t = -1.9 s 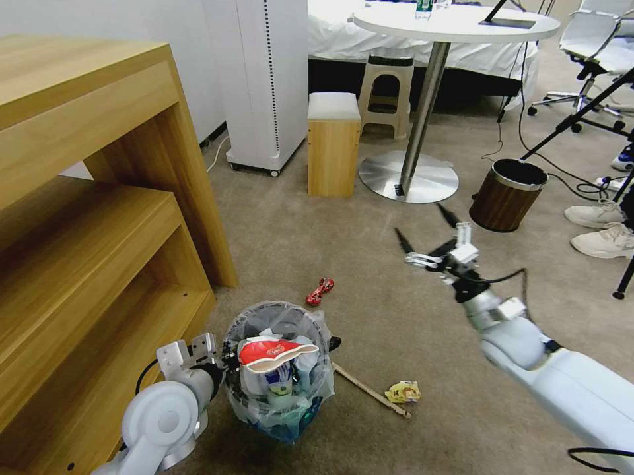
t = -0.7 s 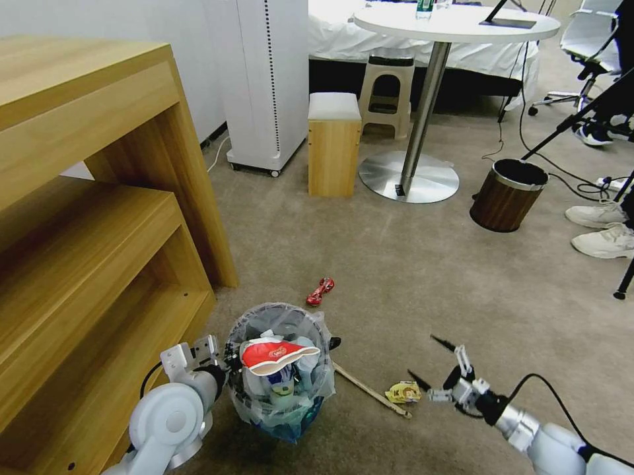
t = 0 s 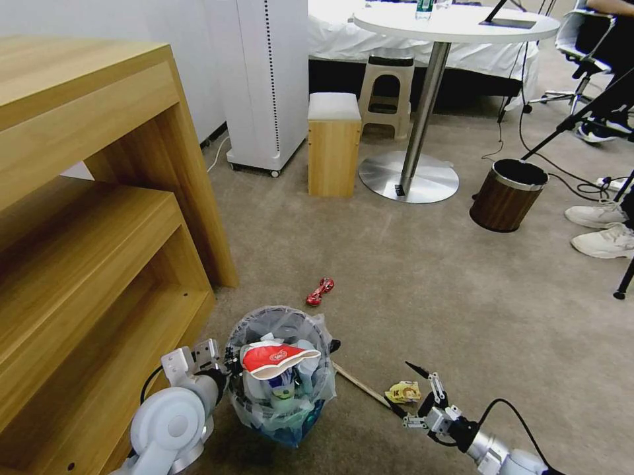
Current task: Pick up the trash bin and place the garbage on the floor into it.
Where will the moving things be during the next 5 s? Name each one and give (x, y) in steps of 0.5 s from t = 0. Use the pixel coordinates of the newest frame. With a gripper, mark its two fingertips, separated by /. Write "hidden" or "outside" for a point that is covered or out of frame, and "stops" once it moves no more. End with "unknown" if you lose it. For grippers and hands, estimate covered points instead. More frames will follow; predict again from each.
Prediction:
crushed red paper cup: (278, 361) (279, 364) (279, 365) (279, 365) (280, 366) (281, 374) (286, 411) (290, 447) (292, 456) (293, 455) (293, 451)
robot's right gripper: (407, 364)/(386, 399) (411, 359)/(390, 392) (414, 365)/(392, 397) (452, 373)/(422, 397) (447, 374)/(419, 397) (435, 374)/(410, 398) (433, 387)/(409, 415) (436, 388)/(413, 414) (436, 380)/(414, 404) (437, 380)/(418, 400) (434, 382)/(423, 395)

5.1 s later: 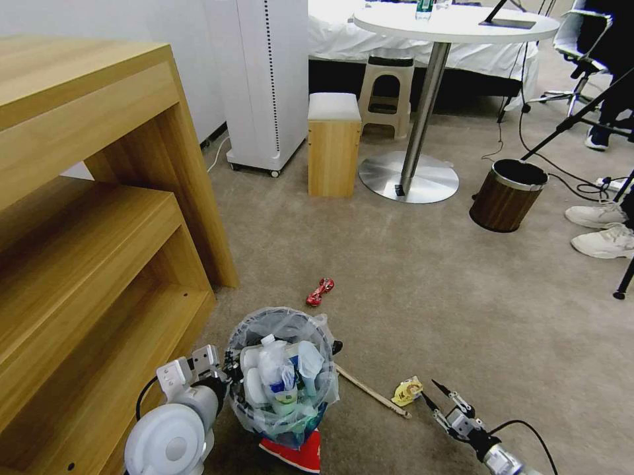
yellow snack wrapper: (407, 391) (407, 391) (408, 391) (407, 391) (405, 390) (403, 387) (402, 385) (401, 380) (409, 368) (414, 362) (414, 362)
robot's right gripper: (433, 383)/(423, 394) (430, 381)/(414, 401) (440, 377)/(419, 403) (441, 369)/(421, 395) (436, 370)/(417, 396) (426, 373)/(413, 392) (418, 383)/(417, 385) (414, 382)/(414, 383) (420, 357)/(420, 357) (442, 366)/(432, 375) (459, 352)/(435, 373)

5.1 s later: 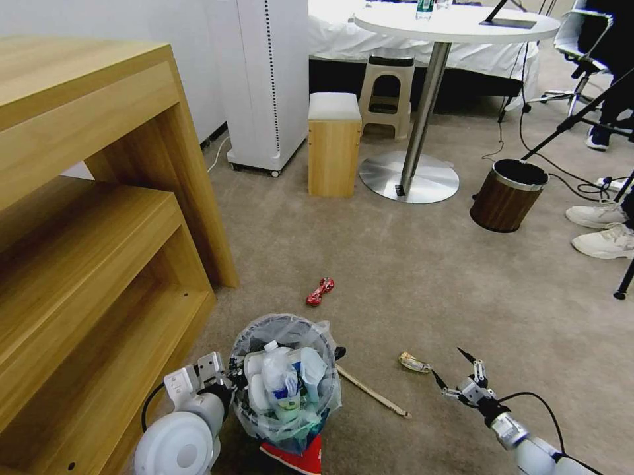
trash bin with plastic liner: (285, 383) (289, 382) (293, 382) (295, 380) stops
yellow snack wrapper: (414, 362) (414, 362) (414, 362) (414, 359) (414, 355) (414, 352) (413, 347) stops
robot's left gripper: (243, 369)/(243, 369) (249, 368)/(249, 367) (252, 368)/(252, 368) stops
robot's right gripper: (460, 350)/(434, 373) (450, 350)/(425, 372) (444, 349)/(421, 371) (432, 347)/(413, 366) (425, 354)/(420, 360) (421, 358)/(421, 358) (430, 350)/(430, 350) (438, 341)/(425, 352) (434, 334)/(409, 355) (440, 334)/(415, 355) (425, 331)/(401, 351)

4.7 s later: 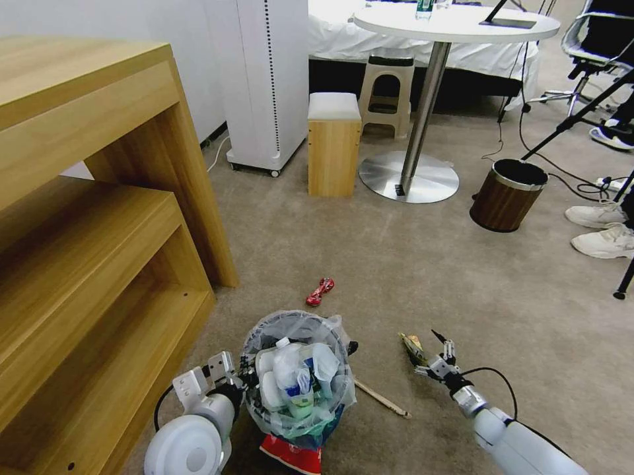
yellow snack wrapper: (412, 346) (412, 346) (411, 345) (420, 331) (428, 316) (424, 276) (396, 255) (364, 267) (359, 280) (373, 278) (373, 281)
robot's right gripper: (433, 331)/(409, 352) (423, 332)/(403, 350) (417, 342)/(408, 350) (417, 352)/(417, 352) (433, 330)/(433, 330) (427, 277)/(427, 277) (394, 247)/(394, 247) (361, 276)/(361, 276) (353, 289)/(353, 289) (404, 274)/(404, 274) (378, 285)/(378, 285)

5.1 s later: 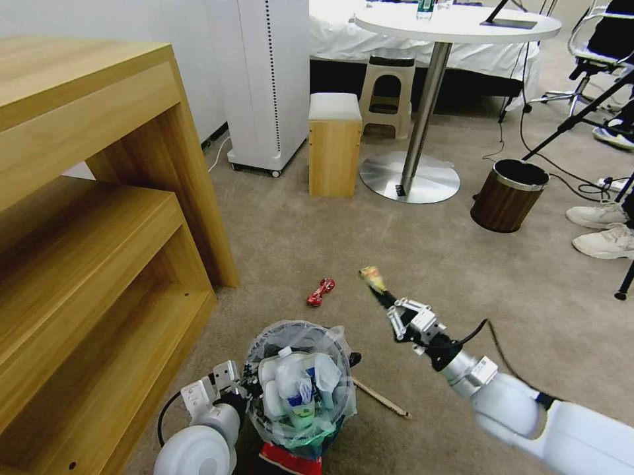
trash bin with plastic liner: (300, 388) (299, 388) (294, 385) (287, 381) (280, 376) (277, 373) (276, 372) (278, 377) (279, 379) (279, 381) (279, 384)
yellow snack wrapper: (373, 282) (330, 308) (308, 325) (302, 336) (296, 347) (297, 359) (303, 371) (304, 372) (305, 374) stops
robot's left gripper: (259, 376)/(259, 376) (258, 377)/(258, 376) (257, 375)/(257, 375) (247, 370)/(248, 370) (239, 363)/(239, 363) (237, 356)/(237, 356) (235, 356)/(235, 356) (236, 361)/(236, 361) (237, 362)/(237, 362) (237, 366)/(238, 366) (236, 370)/(237, 370)
robot's right gripper: (369, 290)/(369, 290) (328, 317)/(327, 318) (288, 333)/(288, 333) (289, 348)/(289, 348) (295, 352)/(295, 352) (296, 354)/(296, 354) (313, 337)/(296, 347) (349, 280)/(309, 296) (442, 266)/(403, 283) (481, 287)/(442, 302) (493, 297)/(460, 320)

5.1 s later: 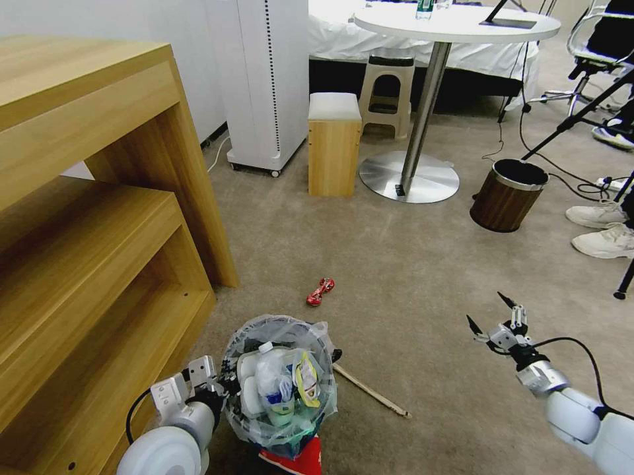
robot's right gripper: (497, 295)/(466, 318) (445, 313)/(418, 339) (433, 337)/(417, 373) (436, 348)/(419, 382) (422, 363)/(411, 400) (421, 359)/(409, 396) (427, 350)/(411, 383) (416, 367)/(399, 399) (428, 384)/(411, 416) stops

